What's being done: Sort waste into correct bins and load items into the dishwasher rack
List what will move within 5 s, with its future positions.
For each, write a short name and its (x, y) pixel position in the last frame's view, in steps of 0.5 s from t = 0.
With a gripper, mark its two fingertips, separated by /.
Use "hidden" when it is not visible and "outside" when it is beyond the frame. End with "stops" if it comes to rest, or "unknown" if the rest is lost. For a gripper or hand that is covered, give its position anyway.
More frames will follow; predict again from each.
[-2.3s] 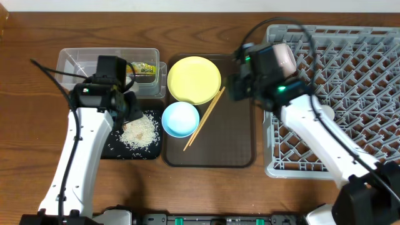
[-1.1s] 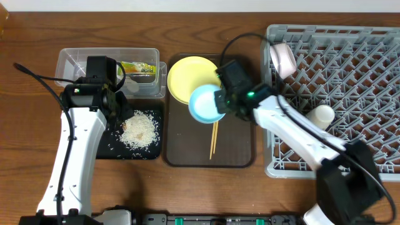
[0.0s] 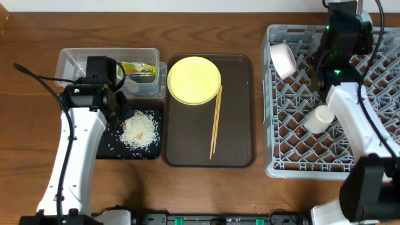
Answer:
light blue bowl: (359, 25) (350, 31) (340, 37) (331, 44) (320, 56) (315, 61) stops
robot's right gripper: (372, 25)/(372, 25) (364, 41)/(364, 41) (353, 40)/(353, 40) (337, 48)/(337, 48) (300, 66)/(318, 62) (232, 88)/(245, 84) (217, 116)/(227, 114) (219, 118)/(229, 117) (217, 120)/(227, 120) stops

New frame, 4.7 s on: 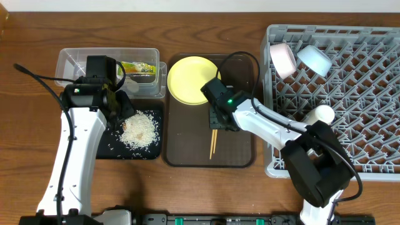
wooden chopstick: (217, 119) (217, 119) (220, 120) (236, 117) (250, 94) (276, 102) (275, 114) hidden hidden hidden hidden
wooden chopstick: (214, 125) (214, 125) (214, 125) (214, 125) (214, 125) (214, 125) (214, 125) (214, 125) (214, 125) (218, 125) (234, 124)
robot's right gripper: (218, 121)/(228, 120) (217, 122)/(227, 121) (220, 123)/(228, 123) (238, 121)/(238, 121) (254, 97)/(254, 97) (276, 109)/(276, 109) (276, 113)/(278, 113) (270, 100)/(282, 100) (226, 102)/(238, 99) (213, 127)/(221, 126) (235, 126)/(235, 126)

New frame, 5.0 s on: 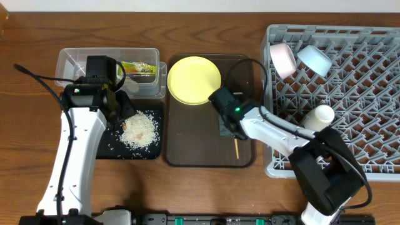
wooden chopstick: (234, 124) (259, 108) (274, 109) (279, 122) stops
yellow plate: (194, 80) (194, 80) (194, 80) (194, 80) (194, 80) (197, 83) (203, 90) (222, 96) (222, 106) stops
robot's right gripper: (235, 126)/(235, 126) (257, 98)/(257, 98) (280, 106)/(280, 106) (273, 102)/(283, 102) (232, 72)/(247, 69) (213, 86)/(226, 84) (223, 95)/(229, 96) (249, 87)/(249, 87) (253, 83)/(253, 83) (245, 84)/(255, 83) (239, 96)/(248, 95)

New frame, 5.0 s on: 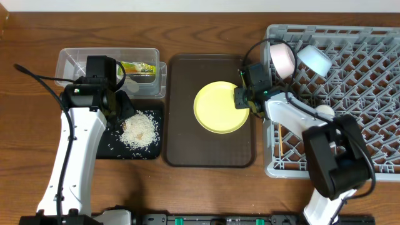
yellow plate: (221, 107) (215, 102) (262, 79) (307, 86) (308, 95) (305, 97) stops
robot's left gripper: (106, 121)/(126, 111) (106, 121)/(126, 111) (106, 121)/(126, 111) (106, 121)/(126, 111) (106, 121)/(126, 111) (109, 120)/(129, 111) (130, 126)/(150, 122) (121, 141)/(149, 138) (116, 144)/(147, 140) stops
robot's right gripper: (239, 96)/(248, 95) (239, 97)/(239, 97) (291, 70)/(291, 70) (350, 77)/(350, 77) (325, 85)/(334, 84) (295, 95)/(319, 99) (288, 111)/(314, 117) (289, 125)/(321, 131) (297, 129)/(332, 136) (297, 131)/(332, 137) (302, 127)/(338, 130)

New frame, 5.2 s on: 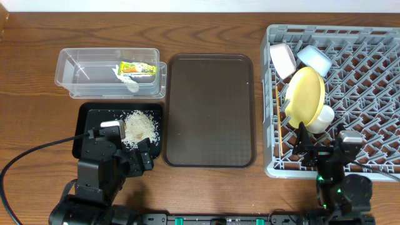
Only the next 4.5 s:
robot's left gripper: (115, 144)/(148, 141) (115, 144)/(148, 141) (115, 144)/(148, 141) (115, 144)/(148, 141) (115, 145)/(148, 141) (112, 135)/(143, 129) (111, 126)/(142, 123) (115, 129)/(146, 128) stops
robot's right gripper: (301, 123)/(337, 125) (295, 126)/(328, 127) (292, 128)/(325, 128) stops

